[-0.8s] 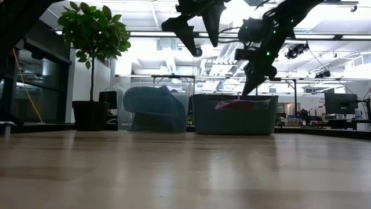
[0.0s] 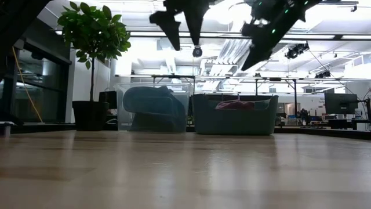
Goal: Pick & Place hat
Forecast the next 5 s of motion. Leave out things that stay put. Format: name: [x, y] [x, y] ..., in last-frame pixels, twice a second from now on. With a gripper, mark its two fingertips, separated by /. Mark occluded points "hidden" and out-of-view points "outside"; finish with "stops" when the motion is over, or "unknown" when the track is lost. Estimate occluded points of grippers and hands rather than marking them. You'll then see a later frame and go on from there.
robot's left gripper: [179, 52]/[196, 48] [170, 15]/[186, 2] [166, 2]/outside [137, 21]/outside [111, 23]/outside [99, 41]/[96, 14] [100, 53]/[94, 25] [97, 71]/[94, 43] [96, 81]/[93, 55] stops
robot's right gripper: [241, 71]/[241, 71] [265, 46]/[265, 46] [290, 40]/[290, 40] [307, 13]/[307, 13] outside [292, 5]/[292, 5] [286, 12]/[286, 12] [287, 19]/[287, 19] [292, 35]/[292, 35] [276, 29]/[276, 29] [279, 32]/[279, 32]

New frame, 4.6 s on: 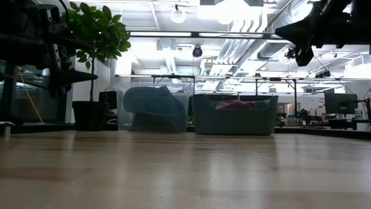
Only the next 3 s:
robot's right gripper: [275, 31]/[275, 31] [282, 31]/[282, 31] [287, 54]/[287, 54] stops

